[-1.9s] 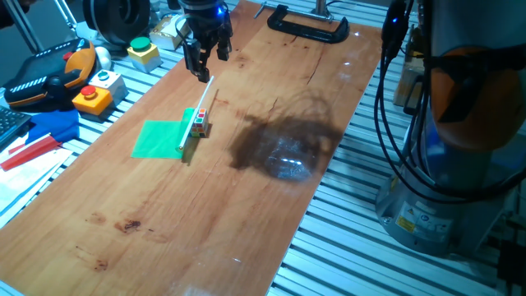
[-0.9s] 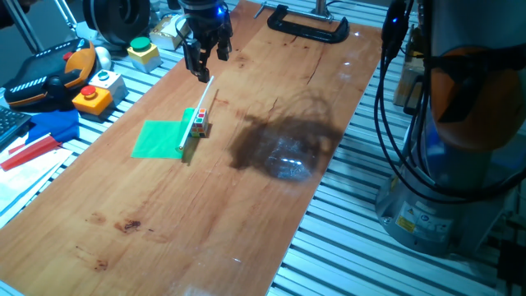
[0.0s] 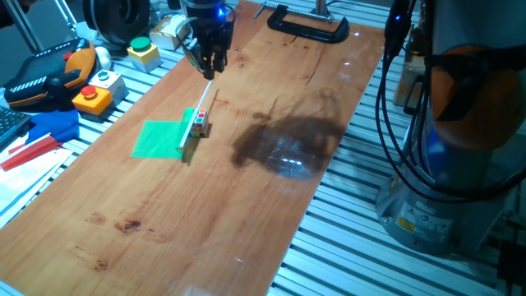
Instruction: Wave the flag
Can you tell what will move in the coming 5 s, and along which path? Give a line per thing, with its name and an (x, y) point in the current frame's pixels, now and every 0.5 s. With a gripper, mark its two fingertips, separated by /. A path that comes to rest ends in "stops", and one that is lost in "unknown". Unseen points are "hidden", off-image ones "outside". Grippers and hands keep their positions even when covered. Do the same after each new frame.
gripper: (209, 77)/(219, 70) (214, 74)/(214, 74) (213, 74)/(213, 74) (211, 76)/(211, 76) stops

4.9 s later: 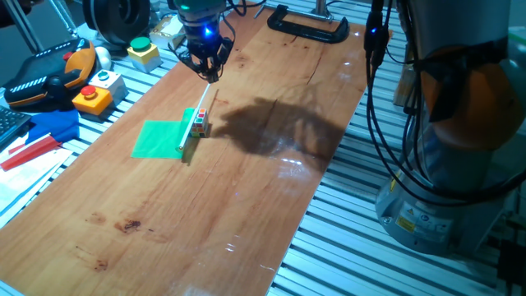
gripper: (212, 79)/(212, 79) (212, 80)/(212, 80) (210, 72)/(210, 72) (209, 64)/(209, 64) (208, 66)/(208, 66) (207, 69)/(207, 69) (207, 72)/(208, 72) (201, 75)/(212, 74) (202, 77)/(213, 77) (202, 79)/(214, 78) (203, 81)/(216, 81)

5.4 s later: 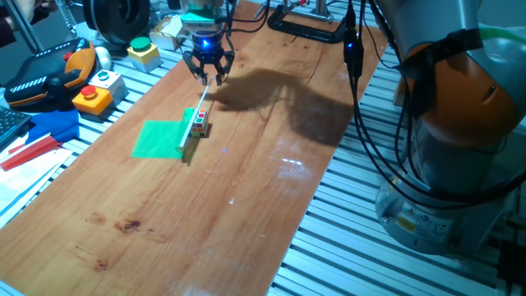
green flag on white stick: (169, 134) (169, 134) (182, 133) (175, 136) (177, 138) (173, 132) (170, 130) (174, 129) (180, 130) (185, 133) (184, 124)
gripper: (205, 83)/(217, 83) (206, 85)/(217, 85) (210, 85)/(212, 85) (207, 79)/(208, 79) (202, 71)/(203, 71) (198, 66)/(200, 66) (201, 65)/(202, 65) (205, 61)/(206, 62) stops

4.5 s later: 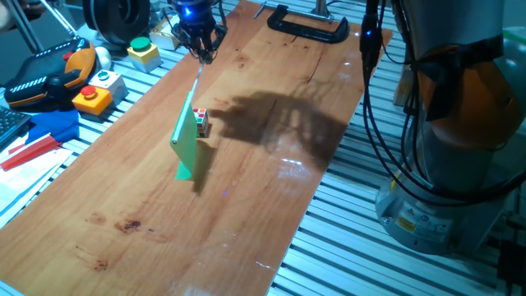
green flag on white stick: (185, 133) (184, 124) (183, 115) (182, 105) (197, 100) (212, 95) (226, 94) (239, 99) (253, 97) (243, 98) (245, 102)
gripper: (206, 61)/(207, 61) (206, 59)/(207, 59) (208, 42)/(209, 42) (210, 35)/(212, 35) (214, 31)/(215, 31) stops

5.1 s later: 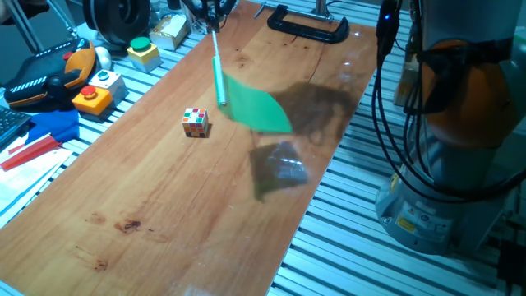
green flag on white stick: (247, 103) (234, 102) (211, 99) (198, 102) (175, 103) (171, 100) (169, 101) (175, 105) (176, 104) (182, 104) (195, 104)

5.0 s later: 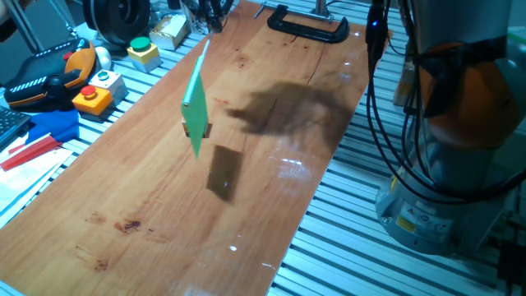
green flag on white stick: (195, 104) (208, 103) (224, 103) (236, 104) (247, 105) (246, 105) (231, 105) (217, 110) (215, 113) (202, 112) (184, 110)

